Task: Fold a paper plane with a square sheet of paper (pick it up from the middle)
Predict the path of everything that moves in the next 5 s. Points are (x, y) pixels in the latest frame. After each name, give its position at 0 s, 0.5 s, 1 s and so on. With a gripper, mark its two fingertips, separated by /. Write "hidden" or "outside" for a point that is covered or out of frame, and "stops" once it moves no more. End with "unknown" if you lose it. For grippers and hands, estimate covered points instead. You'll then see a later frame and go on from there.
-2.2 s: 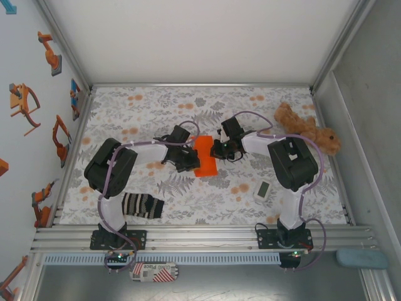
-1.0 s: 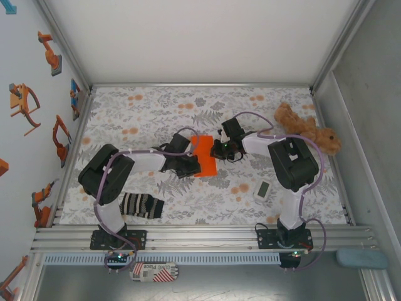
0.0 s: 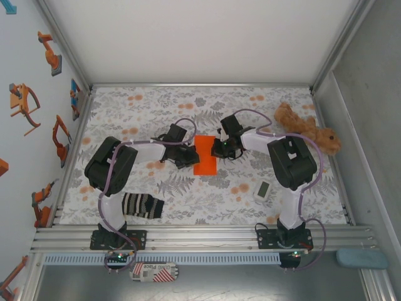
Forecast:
robot's left gripper: (200, 163)/(200, 163) (200, 162)/(200, 162) (201, 161)/(201, 161) (199, 171)/(199, 171) (192, 177)/(192, 177) (198, 150)/(203, 148) (203, 150)/(207, 148) (198, 152)/(201, 150) stops
robot's right gripper: (213, 155)/(213, 155) (213, 150)/(213, 150) (208, 150)/(208, 150) (210, 153)/(210, 153) (209, 153)/(209, 154) (213, 144)/(216, 145) (220, 152)/(226, 156) (221, 156)/(226, 160) (219, 161)/(224, 166) (215, 164)/(218, 168) (213, 167)/(217, 171)

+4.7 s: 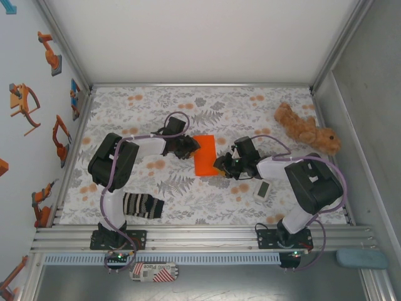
robot's left gripper: (196, 152)/(199, 150) (196, 152)/(199, 150) (196, 152)/(199, 150) (196, 153)/(199, 150) (197, 151)/(201, 148) (200, 145)/(202, 143) (199, 149)/(202, 148) stops
robot's right gripper: (213, 166)/(216, 170) (216, 168)/(219, 171) (215, 170)/(217, 172) (215, 168)/(217, 170) (218, 168)/(218, 168) (219, 168)/(219, 168) (216, 163)/(216, 163) (209, 158)/(209, 158) (205, 160)/(205, 160) stops

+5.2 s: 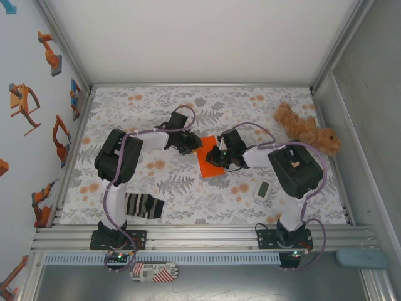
robot's left gripper: (200, 149)/(203, 148) (200, 149)/(202, 148) (200, 149)/(202, 148) (200, 149)/(202, 148) (200, 149)/(202, 148) (200, 149)/(203, 147) (200, 149)/(203, 147) (184, 134)/(188, 131) (189, 142)/(193, 140) (199, 152)/(199, 152) (202, 155)/(202, 155)

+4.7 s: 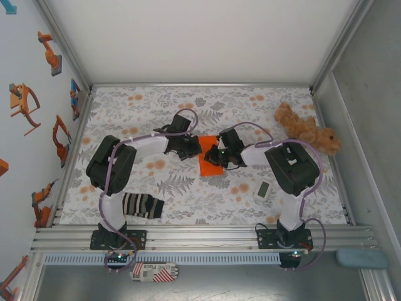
robot's left gripper: (201, 153)/(202, 153) (203, 156)/(203, 156) (201, 157)/(201, 157) (201, 157)/(201, 157) (202, 156)/(202, 156) (202, 152)/(202, 152) (206, 165)/(206, 165) (206, 166)/(206, 166) (204, 166)/(204, 166) stops

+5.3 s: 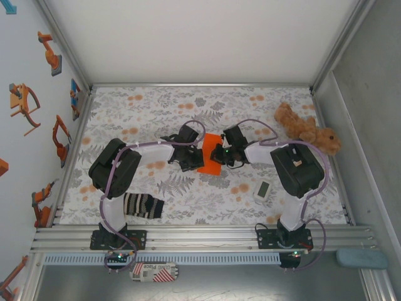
robot's left gripper: (202, 167)/(202, 167) (202, 166)/(202, 166) (209, 159)/(210, 158) (211, 161)/(212, 161) (210, 163)/(211, 163) (203, 165)/(204, 165) (198, 168)/(198, 168) (204, 157)/(205, 157) (205, 163)/(205, 163) stops

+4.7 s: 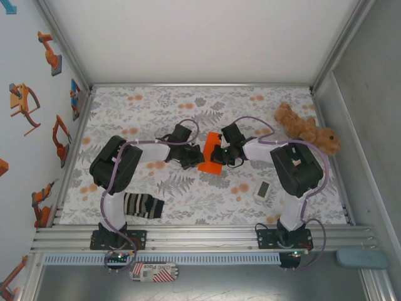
orange folded paper: (213, 153) (213, 152) (213, 152) (212, 153) (212, 153) (212, 152) (212, 151) (211, 143) (211, 130) (210, 116) (206, 111)
robot's left gripper: (205, 163)/(205, 163) (204, 163)/(204, 163) (206, 155)/(208, 154) (206, 153)/(208, 152) (203, 154)/(206, 153) (204, 154)/(206, 153) (204, 154)/(206, 152) (204, 154)/(206, 152) (197, 152)/(201, 148) (185, 129)/(195, 120) (195, 122)/(201, 113)
robot's right gripper: (211, 160)/(211, 160) (225, 152)/(225, 152) (231, 145)/(233, 146) (222, 150)/(228, 154) (218, 151)/(224, 156) (215, 153)/(220, 158) (215, 153)/(218, 156) (213, 150)/(215, 152) (214, 150)/(214, 150) (214, 116)/(214, 116) (211, 107)/(211, 107)

